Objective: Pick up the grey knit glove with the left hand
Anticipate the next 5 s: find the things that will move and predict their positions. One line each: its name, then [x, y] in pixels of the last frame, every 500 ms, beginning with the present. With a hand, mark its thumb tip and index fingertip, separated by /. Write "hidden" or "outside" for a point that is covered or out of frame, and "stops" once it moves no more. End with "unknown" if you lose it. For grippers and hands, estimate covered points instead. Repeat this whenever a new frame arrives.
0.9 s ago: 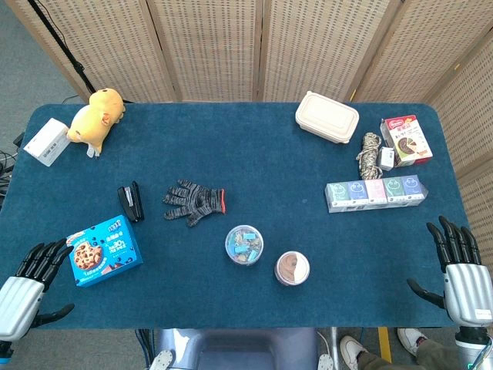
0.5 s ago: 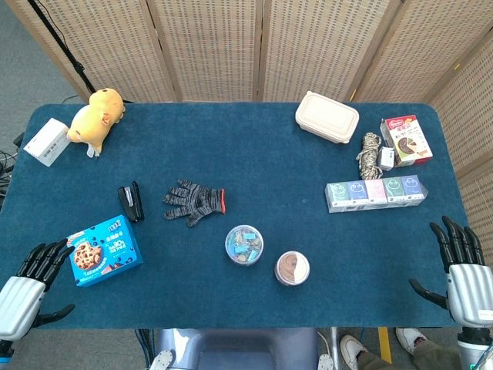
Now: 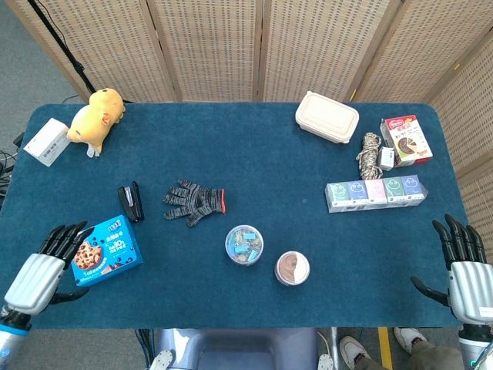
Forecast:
grey knit glove: [195, 202] [195, 202] [195, 202] [195, 202] [196, 202] [197, 203] [195, 204] [198, 202] [212, 205] [228, 215] [240, 218]
left robot hand: [89, 289]/[94, 228] [146, 247]/[165, 194] [164, 231]/[183, 183] [181, 228]/[201, 182] [183, 224]/[205, 183] [185, 219]/[202, 187] [184, 216]/[196, 193] [185, 212]/[197, 192] [200, 214]/[213, 191] [218, 222]/[232, 198] [229, 225]/[245, 201]
right robot hand: [411, 277]/[433, 221] [415, 271]/[438, 216] [420, 268]/[443, 213] [422, 268]/[446, 213] [422, 269]/[447, 214] [420, 270]/[444, 215] [416, 272]/[437, 217] [399, 272]/[411, 217] [360, 271]/[352, 218] [335, 272]/[317, 223] [323, 276]/[305, 227]

